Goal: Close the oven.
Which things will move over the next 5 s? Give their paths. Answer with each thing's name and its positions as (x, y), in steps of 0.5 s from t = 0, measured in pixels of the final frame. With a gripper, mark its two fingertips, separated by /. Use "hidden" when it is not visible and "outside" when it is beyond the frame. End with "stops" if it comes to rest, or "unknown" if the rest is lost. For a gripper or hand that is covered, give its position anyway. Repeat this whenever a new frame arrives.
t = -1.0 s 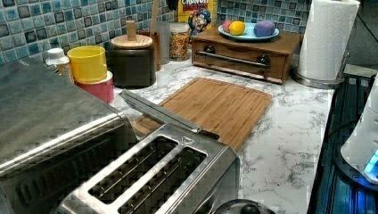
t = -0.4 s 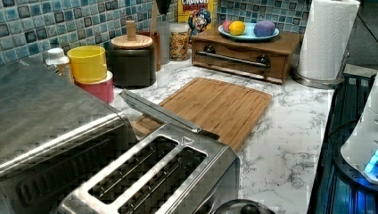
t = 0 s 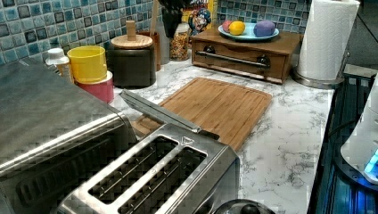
toaster oven door: (138, 125) (138, 125) (138, 125) (138, 125) (138, 125) (138, 125) (138, 125) (138, 125) (138, 123) (133, 115) (126, 111)
black robot gripper: (171, 38)/(168, 36) (175, 62)/(171, 60) (178, 86)/(175, 84) (179, 106)/(176, 103) (178, 118)/(174, 116) (172, 121)/(169, 119) (167, 124)/(163, 122) (165, 125)/(161, 123) (164, 124)/(160, 121) (151, 107)/(147, 105) (140, 97)/(135, 95)

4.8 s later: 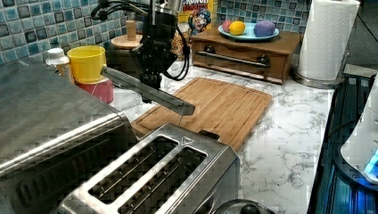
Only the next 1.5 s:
toaster oven door: (130, 112) (120, 109) (123, 109) (136, 123)
black robot gripper: (149, 103)/(144, 101) (126, 87)/(121, 85) (106, 61)/(102, 60) (79, 70)/(74, 69)

